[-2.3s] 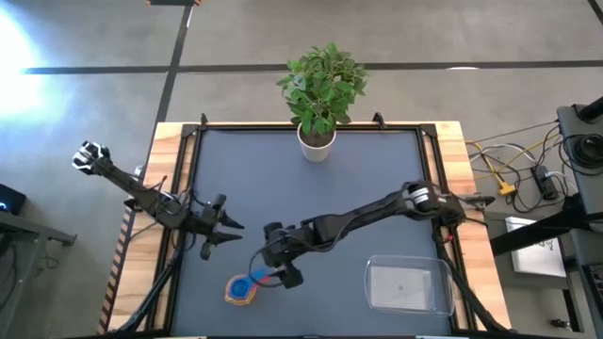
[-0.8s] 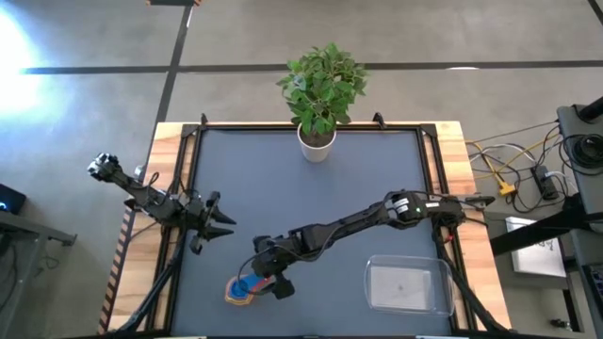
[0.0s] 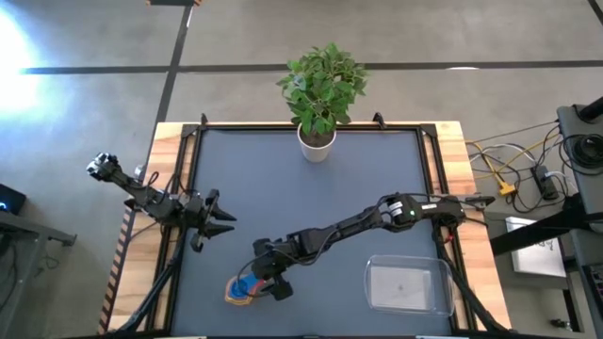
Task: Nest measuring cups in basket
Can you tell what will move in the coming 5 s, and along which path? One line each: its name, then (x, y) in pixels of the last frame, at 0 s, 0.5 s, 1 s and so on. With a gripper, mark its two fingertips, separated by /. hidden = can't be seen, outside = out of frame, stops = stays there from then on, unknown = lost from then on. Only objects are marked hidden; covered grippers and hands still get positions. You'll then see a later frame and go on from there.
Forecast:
nested colorful measuring cups: (245, 287) (245, 287) (244, 287) (250, 277) (259, 268) (294, 247) (352, 246) (383, 260) (396, 273) (395, 278) (396, 281)
robot's right gripper: (261, 290)/(253, 270) (259, 285)/(254, 276) (260, 283)/(256, 276) (265, 271)/(262, 264) (269, 267)/(266, 260) (310, 246)/(309, 238) (368, 251)/(368, 242) (405, 261)/(404, 252) (413, 283)/(413, 274) (411, 287)/(411, 277) (418, 310)/(418, 292)

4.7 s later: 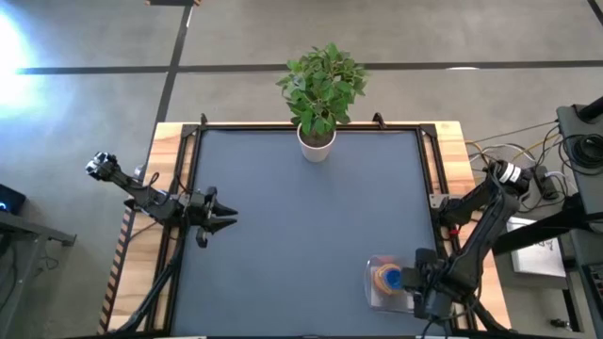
robot's left gripper: (237, 213)/(236, 220) (237, 214)/(237, 220) (237, 213)/(237, 219) (233, 206)/(233, 213) (228, 201)/(228, 209) (231, 218)/(230, 220) (228, 230)/(228, 230) stops
robot's right gripper: (415, 295)/(416, 280) (412, 311)/(409, 292) (361, 290)/(359, 285) (343, 214)/(343, 214) (386, 192)/(386, 192) (390, 200)/(390, 200) (384, 216)/(384, 216) (382, 218)/(382, 218) (381, 211)/(381, 211) stops

